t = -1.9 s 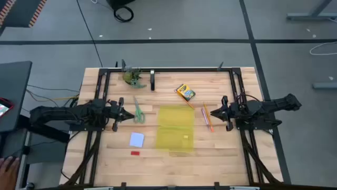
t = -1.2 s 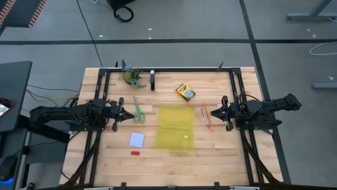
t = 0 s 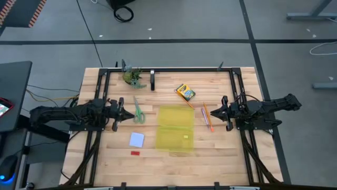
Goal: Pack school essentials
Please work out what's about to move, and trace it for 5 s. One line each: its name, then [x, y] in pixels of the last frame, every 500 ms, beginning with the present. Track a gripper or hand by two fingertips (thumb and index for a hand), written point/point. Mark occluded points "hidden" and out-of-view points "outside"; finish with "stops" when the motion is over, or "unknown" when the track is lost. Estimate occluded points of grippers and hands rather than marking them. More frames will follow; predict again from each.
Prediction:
robot's left gripper: [135, 116]/[135, 117] [135, 115]/[134, 116] [134, 114]/[134, 115] [133, 114]/[133, 115] [130, 111]/[132, 114] [134, 109]/[137, 111] [136, 107]/[138, 111] [138, 106]/[136, 112] [140, 102]/[137, 107] [139, 103]/[133, 108] [140, 104]/[132, 108]

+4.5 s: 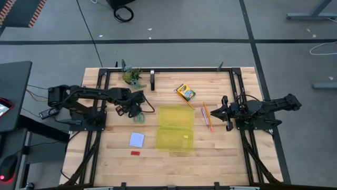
robot's left gripper: [139, 103]/[133, 108] [140, 104]/[132, 108] [139, 103]/[131, 107] [139, 103]/[132, 106] [137, 103]/[129, 107] [140, 108]/[132, 110] [144, 105]/[139, 107] [146, 100]/[141, 103] [140, 103]/[134, 107] [141, 108]/[135, 111] [140, 110]/[135, 112]

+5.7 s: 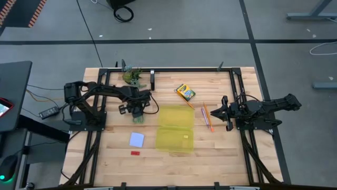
green-handled scissors: [138, 112] [139, 113] [141, 115] [145, 118] [153, 121] [165, 125] [175, 130] [182, 135] [179, 137] [177, 139] [175, 139]
robot's left gripper: [138, 112]/[135, 113] [139, 111]/[136, 113] [142, 113]/[139, 115] [146, 115]/[143, 117] [154, 116]/[151, 118] [166, 120]/[163, 122] [177, 126]/[173, 128] [183, 131]/[181, 135] [180, 134]/[179, 138] [175, 136]/[175, 140] [173, 136]/[173, 140]

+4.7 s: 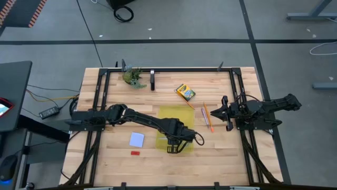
robot's left gripper: [175, 136]/[175, 140] [173, 136]/[173, 140] [173, 136]/[173, 142] [172, 136]/[172, 141] [169, 133]/[168, 138] [166, 133]/[166, 137] [164, 131]/[163, 135] [160, 129]/[159, 133] [150, 128]/[149, 132] [138, 139]/[138, 142] [135, 148]/[135, 155]

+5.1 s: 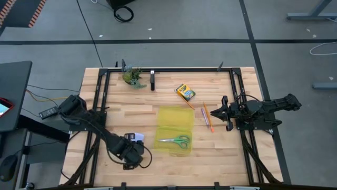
robot's left gripper: [134, 150]/[134, 157] [136, 150]/[137, 158] [137, 151]/[137, 156] [136, 153]/[136, 155] [136, 154]/[136, 156] [136, 153]/[136, 155] [135, 149]/[135, 151] [141, 146]/[140, 148] [157, 137]/[156, 139] [164, 133]/[164, 135] [164, 132]/[163, 136]

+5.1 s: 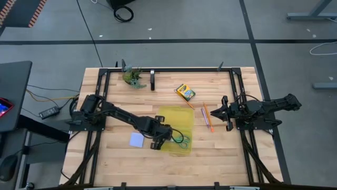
hand on the left: outside outside outside outside [179, 184]/[173, 186] [182, 181]/[176, 182] [187, 184]/[179, 184] outside outside outside outside
robot's left gripper: [163, 132]/[163, 137] [163, 130]/[162, 136] [166, 119]/[164, 125] [178, 95]/[177, 99] [183, 86]/[181, 90] [188, 83]/[185, 89] [191, 85]/[187, 93] [190, 87]/[186, 95] [185, 89]/[182, 95] [183, 93]/[183, 94] [183, 93]/[183, 94]

